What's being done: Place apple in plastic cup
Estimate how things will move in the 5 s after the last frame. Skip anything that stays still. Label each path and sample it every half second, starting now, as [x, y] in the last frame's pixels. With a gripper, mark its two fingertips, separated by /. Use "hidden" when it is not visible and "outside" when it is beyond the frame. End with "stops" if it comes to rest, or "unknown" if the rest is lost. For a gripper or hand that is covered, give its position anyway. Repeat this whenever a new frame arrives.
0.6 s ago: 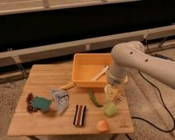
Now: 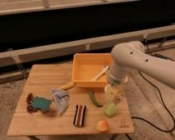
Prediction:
red-yellow apple: [103, 126] [103, 126] [103, 126] [103, 126] [103, 126] [103, 126] [103, 126] [103, 126] [103, 126] [104, 127] [107, 127]
robot's right gripper: [106, 100]/[105, 81] [106, 100]/[105, 81] [106, 100]/[105, 81] [106, 100]/[105, 81] [107, 102]/[105, 82] [107, 117]/[104, 95] [107, 129]/[102, 107] [105, 138]/[101, 115] outside/[100, 119] [101, 137]/[99, 121] [106, 127]/[105, 124]

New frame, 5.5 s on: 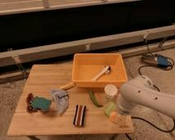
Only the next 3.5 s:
red-yellow apple: [115, 117] [120, 107] [119, 99] [121, 99] [119, 101] [116, 104] [109, 111] [105, 115]
light green block: [111, 109] [111, 109] [111, 109] [111, 109] [110, 110] [108, 111] [101, 117] [97, 119]
robot's right gripper: [115, 114]/[115, 112] [121, 102]/[121, 101] [119, 95]/[120, 94] [120, 96]/[120, 94] [118, 99]/[118, 98] [115, 101]/[115, 100] [108, 113]/[106, 105] [105, 125]/[101, 108]

